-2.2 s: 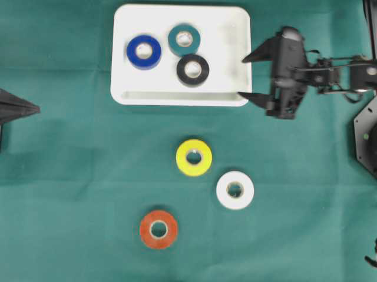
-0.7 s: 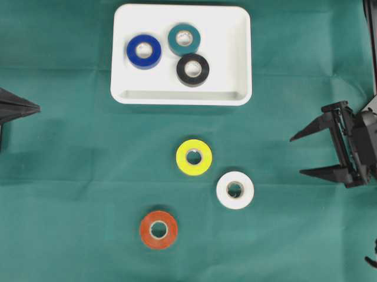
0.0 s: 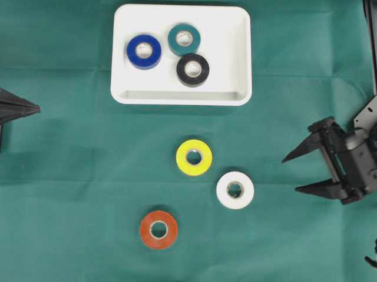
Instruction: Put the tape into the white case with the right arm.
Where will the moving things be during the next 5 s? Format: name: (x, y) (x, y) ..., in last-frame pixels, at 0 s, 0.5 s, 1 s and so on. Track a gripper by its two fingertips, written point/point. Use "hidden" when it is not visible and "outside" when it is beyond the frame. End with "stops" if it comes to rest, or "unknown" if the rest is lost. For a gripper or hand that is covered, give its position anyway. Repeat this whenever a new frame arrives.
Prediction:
white tape roll: (235, 190) (235, 190) (235, 190) (235, 190) (235, 190) (233, 189) (229, 184) (226, 155) (223, 99) (227, 65) (227, 59)
right gripper: (282, 162)/(295, 189) (249, 188)/(263, 214) (234, 196)/(250, 221) (233, 194)/(248, 217) (233, 192)/(245, 209) (231, 194)/(241, 208) (228, 190)/(236, 204) (225, 160)/(231, 175) (221, 104)/(223, 120) (224, 70)/(224, 86) (226, 62)/(225, 81)

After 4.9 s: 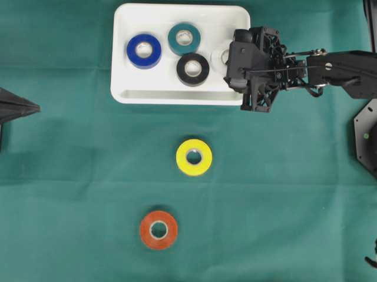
white tape roll: (229, 58) (220, 65) stops
right gripper: (226, 63)/(224, 79) (230, 59)/(227, 89) (263, 69)/(259, 100) (293, 81)/(289, 112) (301, 112)/(303, 144) (298, 122)/(303, 154) (270, 128)/(276, 160) (237, 139)/(245, 170) (205, 151)/(215, 182) (192, 157)/(202, 186) (190, 156)/(199, 181)

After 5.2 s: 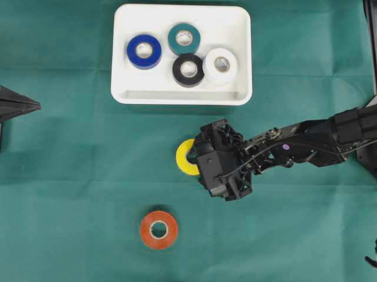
yellow tape roll: (194, 157) (193, 155) (192, 151) (193, 129) (192, 75) (204, 52) (216, 28) (218, 31) stops
right gripper: (190, 156)/(199, 180) (190, 158)/(196, 175) (190, 155)/(195, 171) (190, 133)/(194, 150) (187, 77)/(189, 96) (200, 54)/(201, 71) (214, 31)/(213, 47) (216, 29)/(214, 51) (224, 28)/(220, 57) (249, 36)/(243, 65) (283, 53)/(276, 82)

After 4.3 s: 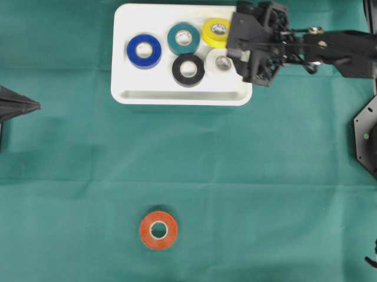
right gripper: (234, 29)/(230, 58) (269, 46)/(262, 75) (303, 62)/(294, 92) (303, 89)/(300, 122) (298, 119)/(303, 152) (290, 131)/(297, 163) (256, 152)/(267, 183) (213, 176)/(227, 205) (187, 195)/(202, 223) (165, 211)/(180, 240) (156, 224)/(169, 248)

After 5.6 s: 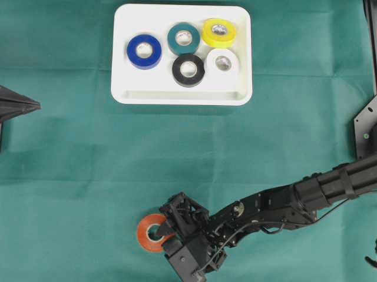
red tape roll: (156, 233) (156, 228) (155, 224) (154, 219) (144, 166) (140, 103) (146, 64) (148, 68) (150, 79) stops
right gripper: (156, 235)/(164, 251) (156, 231)/(163, 248) (155, 228)/(162, 244) (154, 226)/(162, 239) (142, 171)/(146, 187) (139, 107)/(140, 124) (144, 68)/(144, 85) (145, 68)/(145, 87) (153, 63)/(152, 97) (194, 63)/(192, 95) (243, 70)/(240, 102)

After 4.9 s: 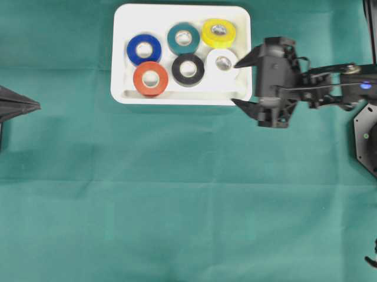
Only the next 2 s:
right gripper: (234, 67)/(231, 99) (280, 81)/(278, 115) (296, 92)/(295, 128) (295, 125)/(302, 160) (300, 118)/(305, 153)

